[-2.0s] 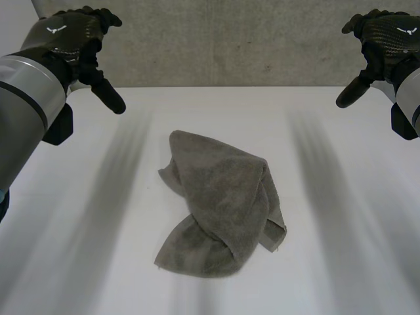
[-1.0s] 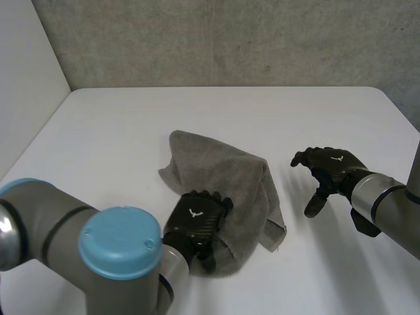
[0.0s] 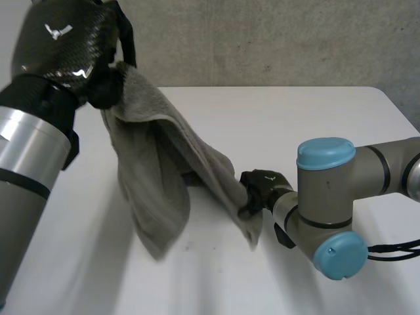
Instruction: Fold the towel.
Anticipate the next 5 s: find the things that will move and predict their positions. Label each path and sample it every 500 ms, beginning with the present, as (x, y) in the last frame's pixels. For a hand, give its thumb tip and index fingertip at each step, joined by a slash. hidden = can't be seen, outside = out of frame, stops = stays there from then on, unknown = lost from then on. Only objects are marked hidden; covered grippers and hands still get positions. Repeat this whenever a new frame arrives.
grey towel: (171, 164) (185, 169) (199, 174) (204, 179) (202, 185) (201, 188) (201, 187) (202, 185) (207, 179) (212, 171) (227, 155)
left robot hand: (118, 82)/(133, 68) (136, 116)/(149, 102) (155, 149)/(165, 137) (152, 192)/(164, 169) (134, 240)/(152, 200) (127, 262)/(146, 217) (126, 262)/(142, 223) (121, 245)/(135, 220) (113, 210)/(125, 190) (105, 169)/(114, 154) (94, 123)/(101, 110)
right robot hand: (242, 214)/(242, 186) (274, 184)/(270, 160) (306, 154)/(297, 134) (322, 165)/(307, 135) (327, 202)/(305, 154) (328, 219)/(303, 164) (326, 222)/(302, 167) (326, 223)/(302, 168) (334, 205)/(313, 159) (343, 181)/(327, 148) (365, 137)/(351, 114)

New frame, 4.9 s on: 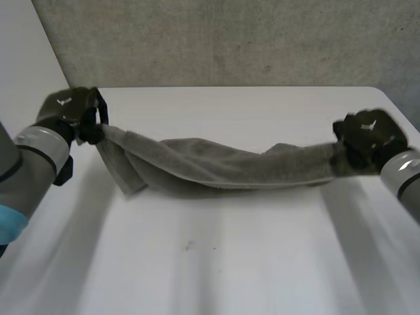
grey towel: (217, 165) (241, 151) (237, 177) (233, 202) (233, 201) (233, 201) (217, 165) (198, 154) (184, 146) (182, 146) (204, 110)
left robot hand: (98, 136)/(106, 125) (94, 112)/(100, 99) (109, 136)/(115, 124) (123, 160)/(129, 149) (125, 162)/(131, 151) (126, 162)/(131, 150) (110, 70)/(119, 59) (104, 83)/(110, 72) (97, 77)/(102, 64) (95, 75)/(100, 63) outside
right robot hand: (351, 163)/(337, 139) (384, 118)/(369, 95) (378, 165)/(363, 138) (372, 212)/(358, 181) (362, 208)/(342, 171) (350, 195)/(333, 163) outside (334, 171)/(320, 136) (295, 191)/(282, 155) (291, 168)/(283, 150) outside

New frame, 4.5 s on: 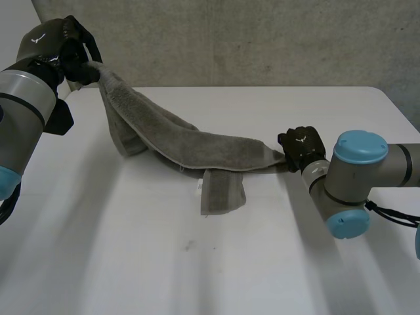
grey towel: (182, 146) (204, 110) (225, 74) (238, 70) (239, 112) (240, 155) (241, 112) (242, 69) (232, 92) (244, 153) (259, 183)
left robot hand: (95, 75)/(100, 63) outside outside outside outside (93, 179)/(99, 167) (92, 125)/(98, 111) (91, 71)/(97, 56) (102, 110)/(110, 96) (99, 189)/(109, 173) (116, 197)/(126, 183)
right robot hand: (291, 168)/(283, 150) outside outside outside outside (385, 190)/(369, 172) (390, 130)/(378, 111) (395, 69)/(386, 50) (374, 103)/(362, 85) (407, 177)/(391, 162) (408, 184)/(385, 168)

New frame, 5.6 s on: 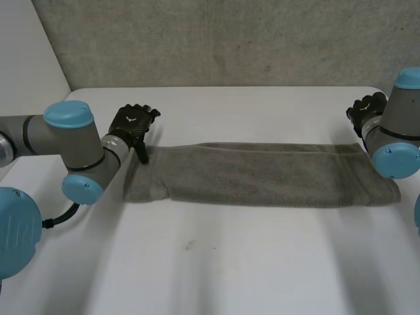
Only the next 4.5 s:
grey towel: (261, 176) (261, 176) (264, 174) (272, 169) (262, 175) (251, 181) (249, 181) (229, 180) (218, 186) (217, 186)
left robot hand: (145, 161)/(159, 114) (134, 167)/(146, 109) (141, 186)/(150, 118) (140, 187)/(148, 119) (141, 188)/(148, 121) (142, 191)/(150, 124) (148, 186)/(158, 116) (168, 148)/(174, 69) (179, 162)/(180, 95) (194, 211)/(199, 157)
right robot hand: (366, 146)/(349, 116) (377, 156)/(364, 115) (360, 180)/(341, 150) (309, 148)/(283, 126) (233, 177)/(210, 156) (256, 187)/(235, 152) (314, 187)/(297, 156) (274, 160)/(257, 128) (239, 191)/(216, 138) (253, 219)/(237, 169)

